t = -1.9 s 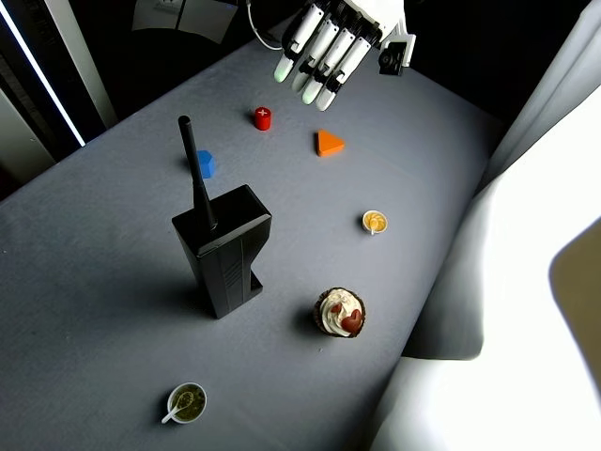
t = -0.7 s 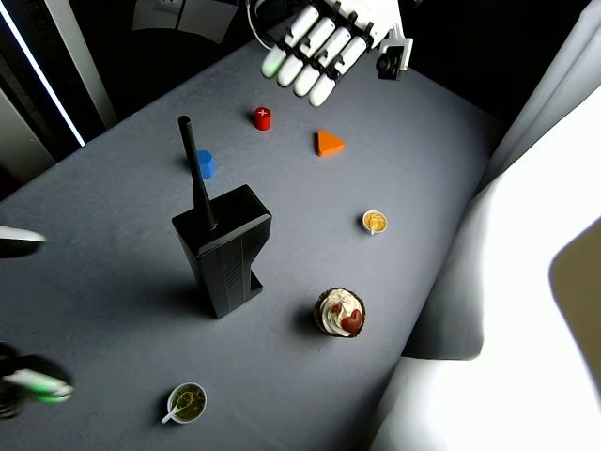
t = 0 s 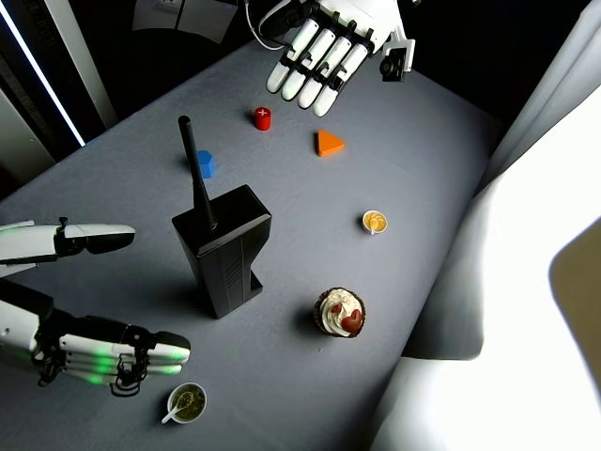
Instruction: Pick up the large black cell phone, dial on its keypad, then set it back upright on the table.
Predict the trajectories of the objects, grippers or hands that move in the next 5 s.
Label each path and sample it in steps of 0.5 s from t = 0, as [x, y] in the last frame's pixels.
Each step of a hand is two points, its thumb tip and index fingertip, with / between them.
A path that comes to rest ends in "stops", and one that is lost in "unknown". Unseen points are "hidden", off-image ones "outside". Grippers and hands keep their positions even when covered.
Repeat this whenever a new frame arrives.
large black cell phone: [224, 245] [224, 245] [224, 245] [224, 245] [228, 250] [235, 254] [231, 240] [210, 192] [196, 151] [208, 141] [217, 134]
left robot hand: [133, 233]/[189, 348] [153, 216]/[214, 336] [183, 208]/[248, 322] [207, 199]/[265, 319] [218, 208]/[280, 298] [229, 216]/[278, 265] [219, 198]/[277, 245] [176, 156]/[264, 208] [158, 111]/[252, 155] [177, 101]/[266, 139] [191, 96]/[275, 130]
right robot hand: [262, 30]/[270, 90] [264, 27]/[273, 84] [265, 21]/[277, 79] [265, 19]/[276, 78] [266, 16]/[276, 74] [266, 13]/[276, 70] [267, 16]/[275, 71] [279, 41]/[278, 83] [316, 90]/[282, 104] [314, 115]/[281, 139] [309, 137]/[276, 168]

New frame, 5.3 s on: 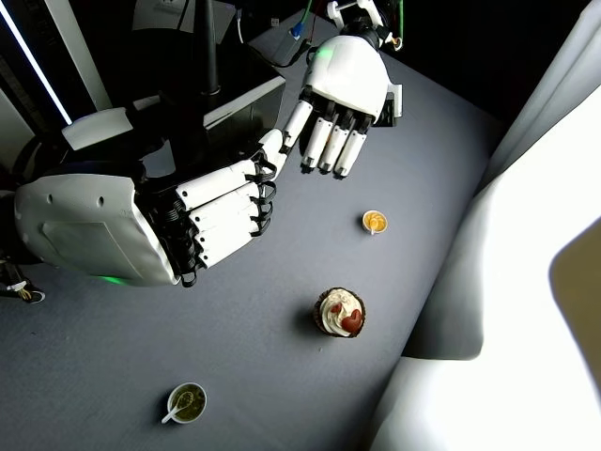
large black cell phone: [219, 134] [220, 127] [222, 132] [224, 138] [224, 143] [225, 149] [227, 159] [226, 175] [222, 188] [218, 196] [217, 207]
left robot hand: [194, 98]/[277, 133] [194, 91]/[279, 124] [197, 94]/[280, 129] [199, 97]/[281, 134] [198, 99]/[281, 141] [199, 106]/[282, 147] [204, 122]/[284, 151] [203, 142]/[281, 168] [199, 157]/[275, 184] [197, 165]/[270, 190] [196, 176]/[267, 202]
right robot hand: [304, 147]/[270, 179] [286, 157]/[254, 185] [299, 149]/[269, 180] [311, 142]/[285, 175] [294, 150]/[263, 178] [282, 137]/[246, 163] [275, 93]/[238, 119] [263, 47]/[257, 115] [263, 21]/[288, 135] [273, 30]/[295, 147] [264, 40]/[284, 149]

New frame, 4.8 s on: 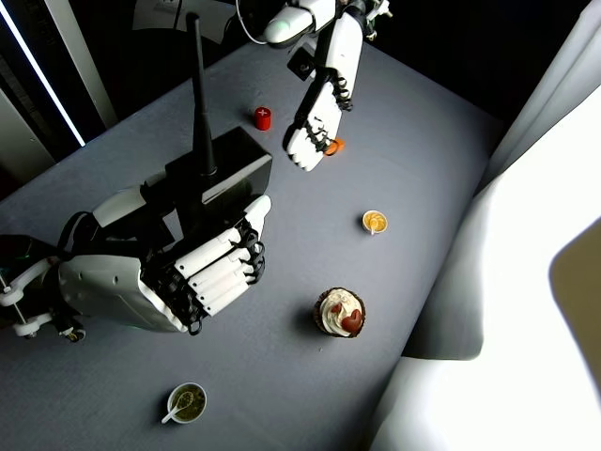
large black cell phone: [217, 204] [218, 211] [224, 218] [223, 222] [225, 224] [228, 222] [229, 222] [228, 223] [224, 225] [224, 227] [229, 232]
left robot hand: [196, 173]/[267, 198] [198, 181]/[268, 206] [204, 185]/[272, 213] [203, 187]/[269, 215] [204, 190]/[270, 218] [209, 189]/[272, 216] [210, 189]/[273, 216] [210, 190]/[271, 217] [207, 192]/[268, 218] [206, 195]/[269, 221] [202, 196]/[284, 236]
right robot hand: [267, 39]/[287, 148] [266, 43]/[285, 150] [287, 52]/[305, 153] [290, 55]/[309, 154] [278, 56]/[297, 152] [276, 54]/[292, 148] [274, 54]/[291, 148] [270, 54]/[287, 148] [266, 53]/[284, 148] [265, 54]/[283, 148] [261, 54]/[278, 148]

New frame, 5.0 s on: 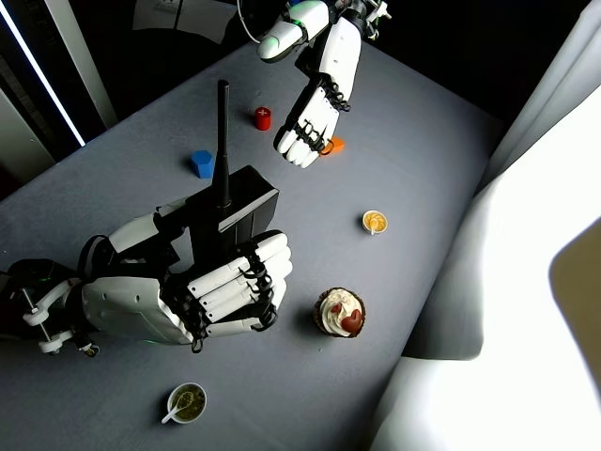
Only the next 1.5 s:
large black cell phone: [229, 232] [216, 239] stops
left robot hand: [202, 196]/[284, 236] [198, 181]/[292, 256] [167, 173]/[273, 274] [85, 127]/[207, 249]

